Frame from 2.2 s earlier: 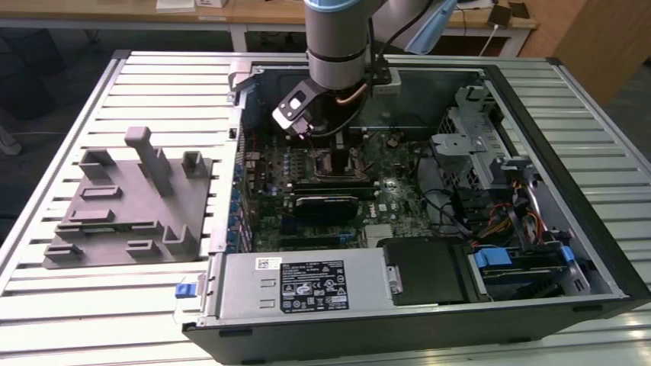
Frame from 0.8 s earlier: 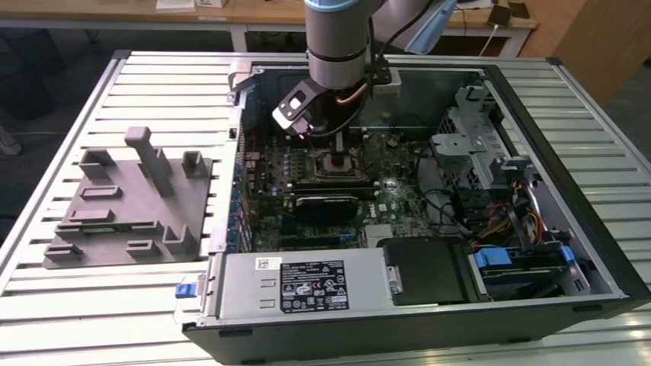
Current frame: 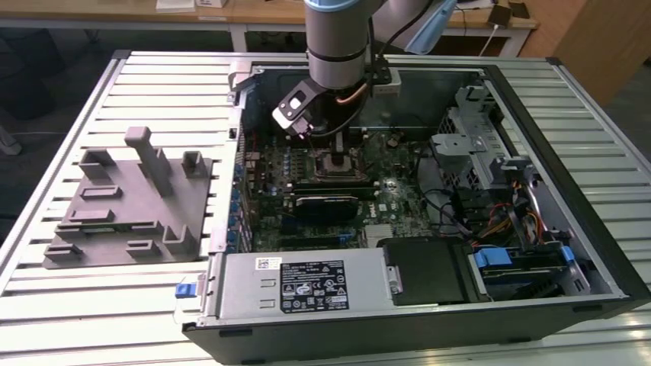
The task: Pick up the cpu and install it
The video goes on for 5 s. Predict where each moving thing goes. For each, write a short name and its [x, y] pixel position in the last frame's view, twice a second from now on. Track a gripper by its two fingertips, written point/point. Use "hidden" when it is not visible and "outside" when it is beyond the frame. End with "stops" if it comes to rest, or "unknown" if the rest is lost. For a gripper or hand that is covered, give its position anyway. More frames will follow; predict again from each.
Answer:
gripper: [338, 165]/[338, 165] [338, 166]/[338, 166] [338, 166]/[338, 166] [338, 167]/[338, 166] [338, 167]/[338, 166] [338, 165]/[338, 165] [338, 162]/[338, 162] [339, 156]/[339, 155] [340, 149]/[340, 149] stops

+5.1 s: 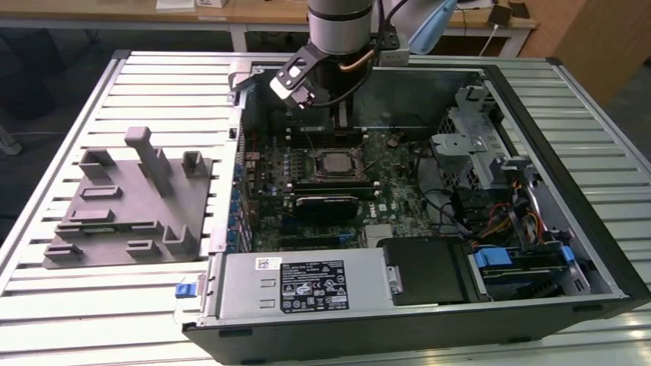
gripper: [341, 146]/[341, 145] [341, 146]/[341, 145] [341, 144]/[341, 144] [342, 140]/[342, 140] [342, 138]/[342, 138] [344, 138]/[344, 138] [354, 138]/[354, 138] [364, 138]/[364, 138] [371, 138]/[371, 138] [375, 138]/[375, 138] [381, 139]/[381, 139]

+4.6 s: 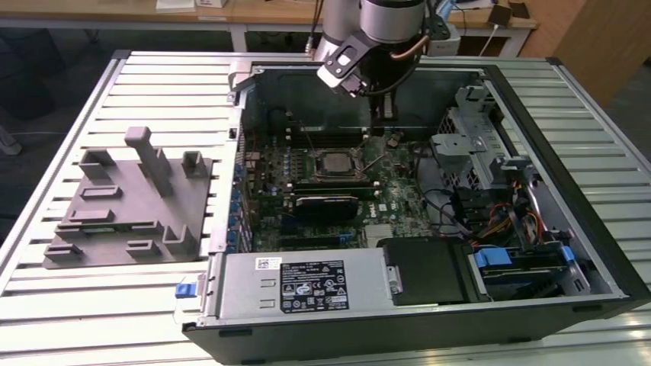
metal CPU socket retention plate: [373, 151] [373, 151] [373, 151] [373, 151] [373, 151] [371, 151] [370, 151] [368, 151] [367, 151] [362, 150] [357, 149]
gripper: [376, 138]/[376, 138] [382, 140]/[382, 140] [388, 142]/[388, 141] [393, 143]/[393, 143] [393, 145]/[393, 145] [391, 148]/[391, 148] [390, 150]/[390, 150] [386, 150]/[386, 150] [381, 151]/[381, 150] [375, 151]/[375, 150] [371, 151]/[370, 151]

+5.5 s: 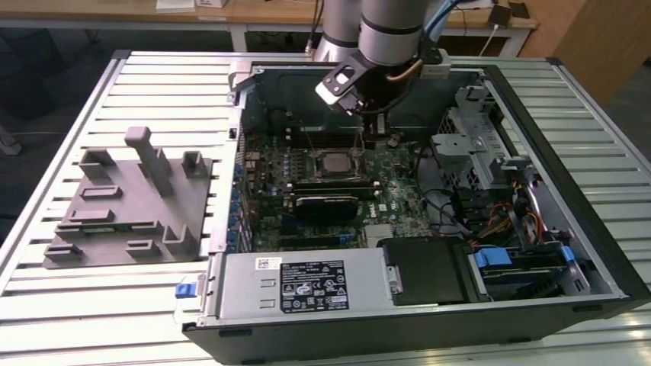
metal CPU socket retention plate: [355, 149] [344, 156] [338, 161] stops
gripper: [367, 151]/[367, 151] [365, 151]/[365, 151] [365, 152]/[365, 151] [364, 152]/[364, 152] [360, 152]/[360, 152] [355, 153]/[355, 153] [349, 155]/[349, 155] [345, 156]/[345, 156] stops

